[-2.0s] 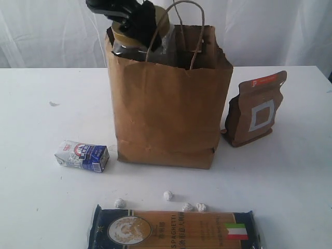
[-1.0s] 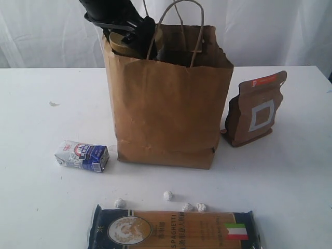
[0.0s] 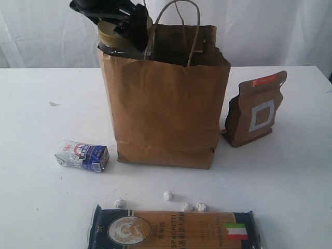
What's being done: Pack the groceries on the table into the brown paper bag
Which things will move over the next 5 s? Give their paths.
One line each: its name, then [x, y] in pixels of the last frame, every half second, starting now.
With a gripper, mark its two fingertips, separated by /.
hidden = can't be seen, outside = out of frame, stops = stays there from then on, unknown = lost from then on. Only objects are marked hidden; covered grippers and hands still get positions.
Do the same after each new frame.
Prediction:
clear jar with gold lid: [133, 58] [134, 72] [136, 72] [140, 73] [145, 76] [147, 77] [145, 74] [142, 69] [142, 66] [145, 76] [169, 86]
robot's left gripper: [108, 28]/[150, 43] [109, 42]/[150, 59] [112, 40]/[150, 59] [120, 43]/[157, 62] [127, 44]/[162, 63] [127, 45]/[162, 63] [129, 43]/[164, 61] [137, 32]/[169, 52] [123, 31]/[156, 54] [125, 37]/[158, 60] [125, 36]/[158, 58]
robot's right gripper: outside outside outside outside outside outside outside outside [158, 9]/[158, 9] [136, 14]/[136, 14] [138, 6]/[138, 6]

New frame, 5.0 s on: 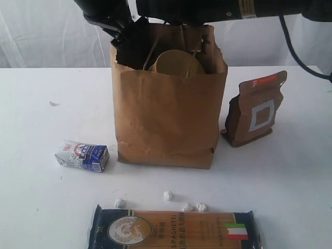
robot's left gripper: [125, 36]/[158, 58] [108, 8]/[145, 34] [103, 4]/[144, 25] outside [127, 17]/[129, 18] [41, 37]/[43, 38] outside outside outside outside outside
robot's right gripper: [138, 6]/[138, 6] [139, 2]/[139, 2] outside outside outside [248, 58]/[248, 58] [278, 121]/[278, 121] [312, 156]/[312, 156] [312, 160]/[312, 160] outside outside

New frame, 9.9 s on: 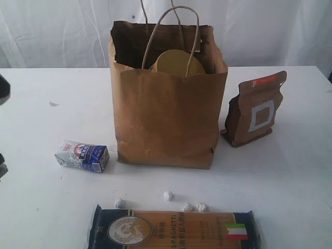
clear jar with gold lid: [169, 86] [169, 86] [169, 86] [169, 86] [169, 86] [169, 86] [169, 86] [169, 86] [169, 86] [177, 87] [169, 93]
blue and white milk carton: [82, 156] [82, 156] [82, 156] [82, 156] [82, 156] [80, 146] [67, 40] [95, 2] [129, 13] hidden hidden
robot's left gripper: outside/[6, 169] outside/[8, 208] [11, 151]/[20, 197] [58, 125]/[58, 161] [85, 133]/[86, 165] [82, 145]/[94, 162] [57, 27]/[83, 36] outside [135, 3]/[150, 1] [141, 24]/[157, 22] [142, 23]/[158, 22]

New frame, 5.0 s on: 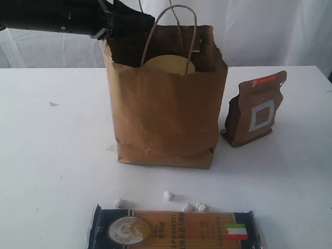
robot's left gripper: [142, 24]/[158, 23] outside outside [65, 14]/[66, 14] [27, 84]/[27, 86] [23, 72]/[22, 74] outside outside outside outside outside

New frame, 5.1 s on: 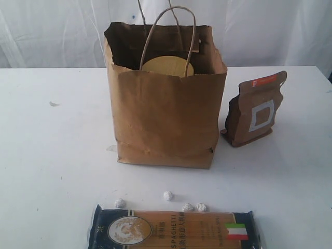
small white wrapped candy: [201, 207] [201, 207] [201, 207] [201, 207] hidden hidden hidden [206, 52] hidden hidden hidden
robot's right gripper: outside outside [273, 156]/[291, 146] [204, 183]/[223, 174] [194, 209]/[211, 197] [197, 210]/[205, 204] [197, 201]/[201, 198] [201, 115]/[205, 113] [194, 35]/[198, 34] [188, 39]/[218, 28] outside

